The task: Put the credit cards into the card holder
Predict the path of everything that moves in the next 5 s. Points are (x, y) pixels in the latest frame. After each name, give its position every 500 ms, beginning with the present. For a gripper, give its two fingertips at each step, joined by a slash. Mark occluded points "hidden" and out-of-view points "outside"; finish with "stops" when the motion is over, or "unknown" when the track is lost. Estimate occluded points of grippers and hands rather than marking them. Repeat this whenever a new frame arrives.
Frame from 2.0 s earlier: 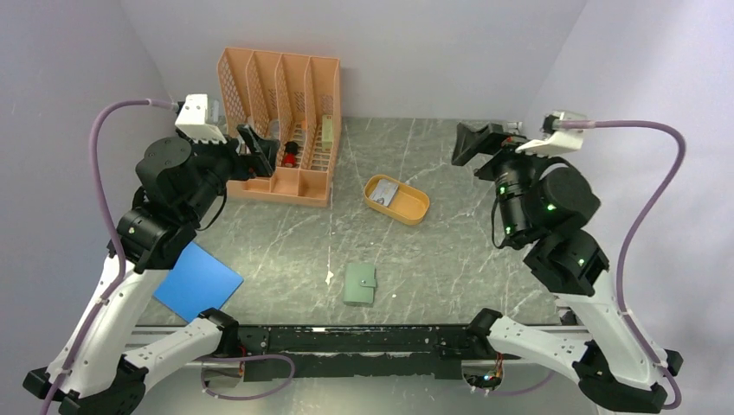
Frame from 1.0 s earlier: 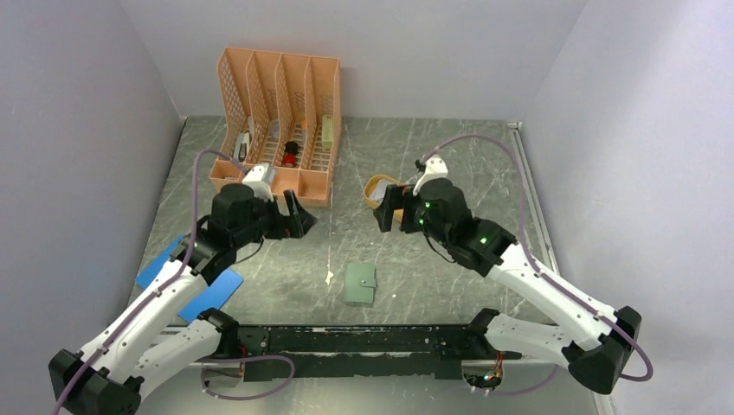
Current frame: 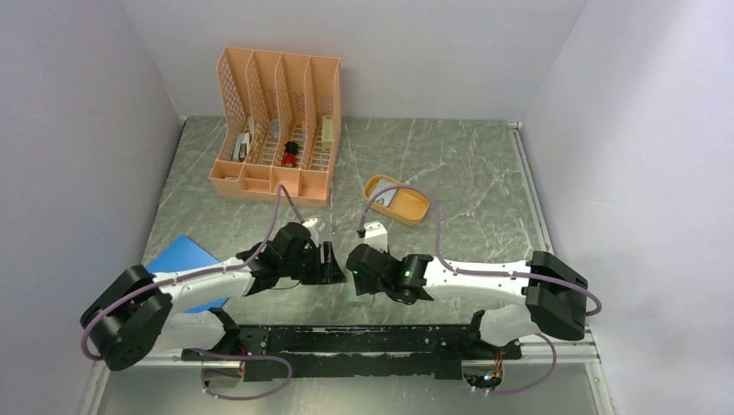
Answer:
robot's left gripper: (330, 280)/(345, 279) (343, 279)/(348, 279) (345, 280)/(347, 279) (347, 277)/(348, 277) (355, 273)/(355, 273) (350, 271)/(357, 271) (326, 272)/(345, 272) (310, 279)/(329, 278) (310, 279)/(329, 279) (310, 279)/(329, 278) (339, 271)/(341, 271)
robot's right gripper: (356, 280)/(373, 275) (358, 283)/(374, 278) (359, 284)/(372, 280) (360, 283)/(372, 279) (362, 284)/(377, 279) (360, 286)/(381, 280) (359, 275)/(379, 277) (362, 269)/(382, 272) (367, 277)/(380, 279) (340, 259)/(353, 257) (357, 250)/(372, 246)

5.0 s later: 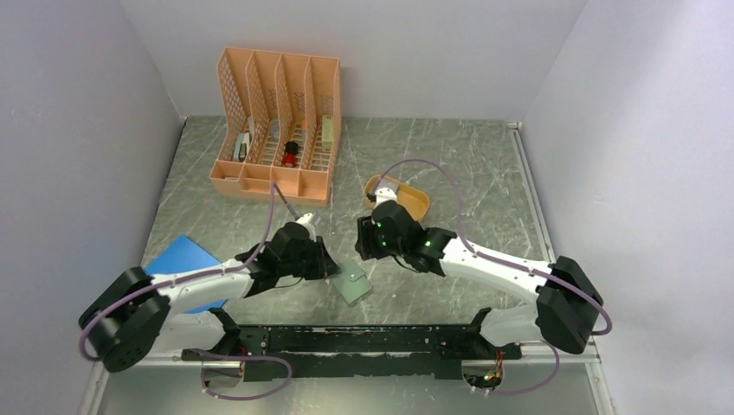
robot's right gripper: (356, 247)/(371, 242) (355, 279)/(368, 271) (349, 281)/(365, 270) (349, 275)/(361, 267) (350, 271)/(354, 269) (353, 268)/(354, 268) (354, 267)/(366, 267) (348, 267)/(359, 271) (350, 264)/(360, 270) (351, 257)/(360, 264) (345, 255)/(350, 259)

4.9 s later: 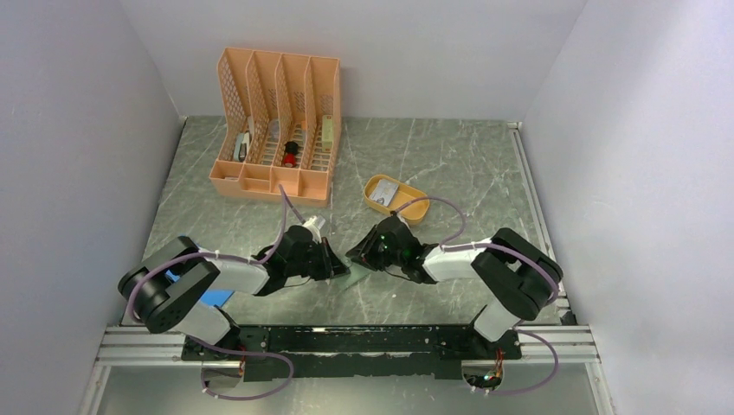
robot's left gripper: (348, 272)/(348, 272) (339, 273)/(340, 273) (324, 254)/(331, 254) (316, 285)/(316, 285) (328, 288)/(328, 288) (349, 263)/(349, 263) (337, 251)/(346, 252) (328, 276)/(336, 276) (328, 271)/(339, 272) (333, 266)/(352, 266) (327, 270)/(345, 270)
robot's right gripper: (347, 255)/(352, 259) (345, 256)/(354, 261) (363, 268)/(373, 273) (343, 243)/(350, 243) (354, 262)/(360, 261) (372, 282)/(378, 281) (373, 274)/(382, 273) (382, 274)/(386, 274) (373, 259)/(377, 259) (374, 257)/(383, 256) (368, 259)/(373, 259)

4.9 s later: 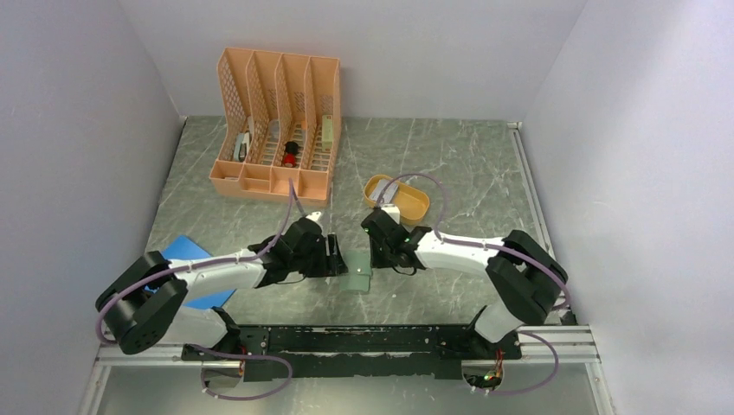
robot's left gripper: (329, 270)/(346, 269) (326, 271)/(342, 270) (331, 255)/(342, 253) (344, 258)/(345, 258) (346, 258)/(346, 258) (346, 258)/(346, 258) (346, 258)/(346, 258) (346, 257)/(346, 257) (347, 257)/(347, 256) (348, 257)/(348, 256) (334, 255)/(350, 250)
robot's right gripper: (372, 261)/(378, 261) (369, 256)/(375, 256) (363, 261)/(371, 258) (360, 264)/(371, 261) (349, 269)/(361, 263) (352, 271)/(363, 264) (352, 270)/(360, 264) (355, 267)/(356, 267) (360, 264)/(360, 264) (371, 260)/(371, 260) (366, 258)/(381, 256)

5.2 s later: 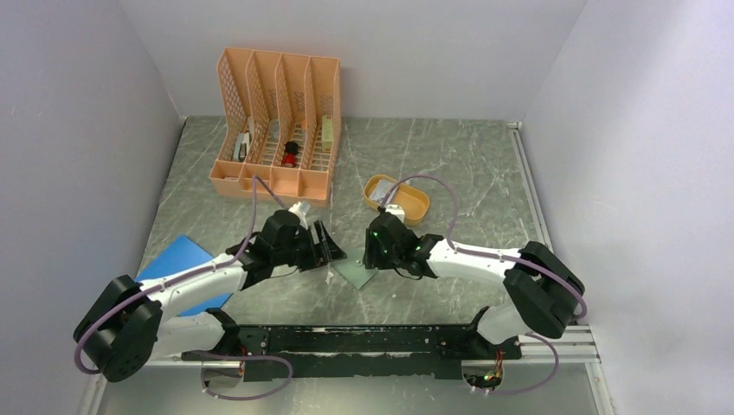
green card holder: (354, 269) (351, 268) (350, 269) (349, 269) (347, 268) (344, 259) (335, 231) (332, 223) (334, 221) (332, 221) (326, 218)
robot's left gripper: (328, 262)/(345, 256) (331, 279)/(346, 273) (337, 278)/(344, 275) (335, 278)/(342, 275) (326, 280)/(340, 273) (324, 268)/(334, 260) (309, 237)/(313, 229) (321, 231)/(320, 229) (326, 230)/(323, 230) stops
robot's right gripper: (364, 260)/(378, 259) (357, 267)/(369, 267) (359, 272)/(363, 273) (359, 276)/(359, 276) (352, 270)/(352, 270) (350, 258)/(351, 258) (342, 225)/(342, 225) stops

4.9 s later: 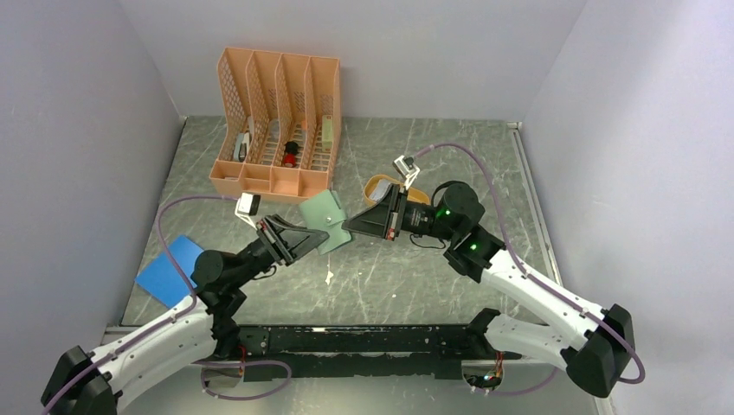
green card holder: (326, 221) (325, 205) (318, 205) (310, 206) (308, 209) (307, 212) (311, 214) (320, 217) (327, 223) (330, 238) (334, 233)
robot's left gripper: (328, 232)/(327, 233) (324, 198)/(325, 197) (317, 214)/(318, 214) (316, 215)/(317, 215) (312, 217)/(313, 216) (310, 219)/(311, 219) (311, 222)/(313, 222) (322, 227)/(323, 226) (320, 228)/(321, 227) (328, 249)/(329, 249) (332, 242)/(333, 242)
robot's right gripper: (343, 224)/(343, 224) (345, 211)/(354, 208) (323, 209)/(337, 203) (313, 203)/(328, 198) (314, 202)/(323, 199) (316, 204)/(317, 204) (325, 208)/(325, 208) (338, 214)/(339, 214) (377, 216)/(378, 216) (383, 227)/(388, 227) (358, 232)/(371, 232)

